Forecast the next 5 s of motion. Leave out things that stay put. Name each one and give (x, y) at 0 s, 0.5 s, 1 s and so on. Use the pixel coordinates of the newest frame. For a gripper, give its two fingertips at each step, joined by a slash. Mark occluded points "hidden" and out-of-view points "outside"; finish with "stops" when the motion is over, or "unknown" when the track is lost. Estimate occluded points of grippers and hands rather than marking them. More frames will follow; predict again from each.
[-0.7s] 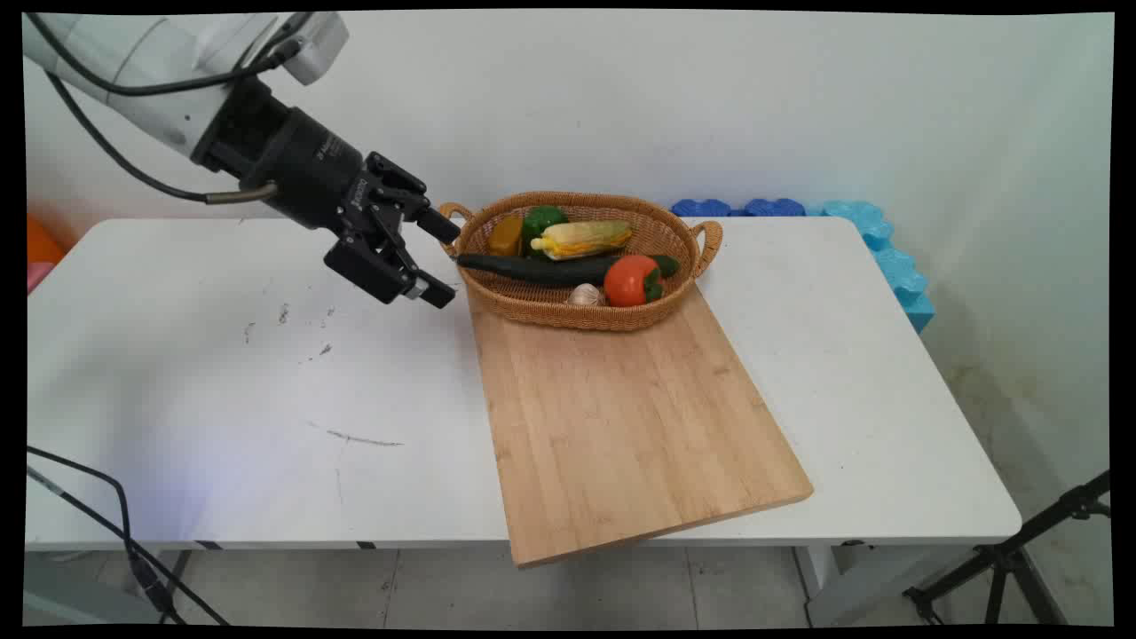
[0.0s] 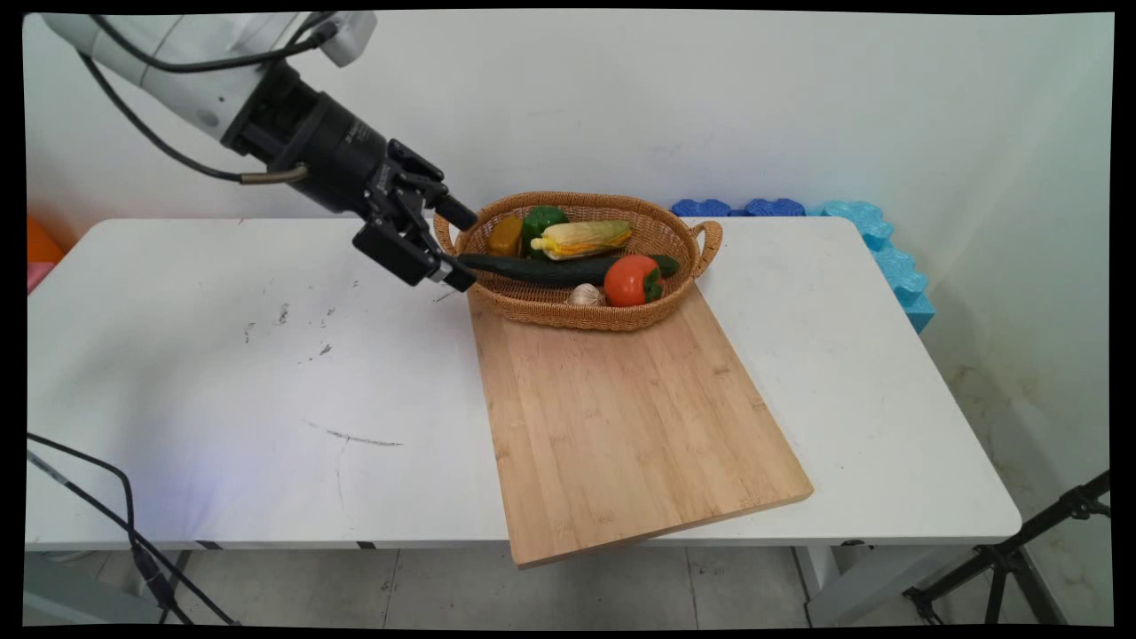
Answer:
long dark green cucumber: (570, 270) (570, 270) (570, 270) (570, 270) (570, 270) (570, 270) (570, 270) (571, 269) (575, 263) (577, 236) (585, 205)
black robot gripper: (470, 284)/(472, 222) (490, 251)/(487, 195) (508, 228)/(498, 177) (520, 234)/(507, 185) (518, 253)/(508, 209) (522, 270)/(514, 230) (530, 284)/(522, 248) (537, 279)/(532, 259) (540, 271)/(537, 254) (544, 243)/(542, 225) (548, 214)/(545, 195)

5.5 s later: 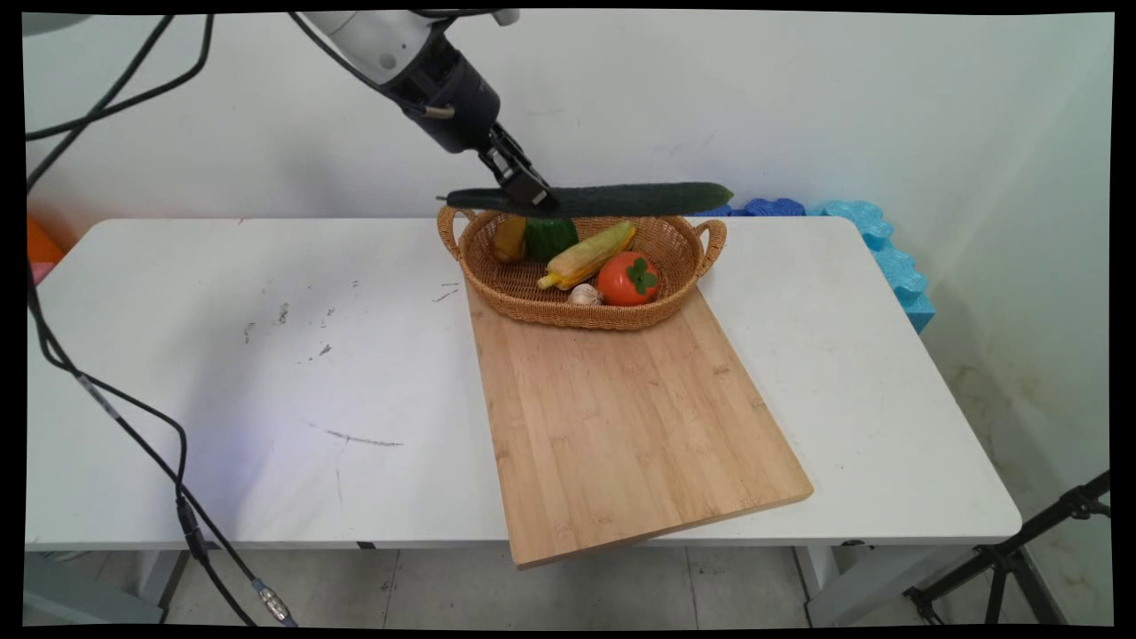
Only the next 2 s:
long dark green cucumber: (591, 201) (580, 244) (579, 312) (590, 354) (598, 371)
black robot gripper: (548, 209)/(547, 190) (536, 257)/(536, 237) (533, 325)/(534, 305) (544, 367)/(545, 347) (550, 385)/(554, 364)

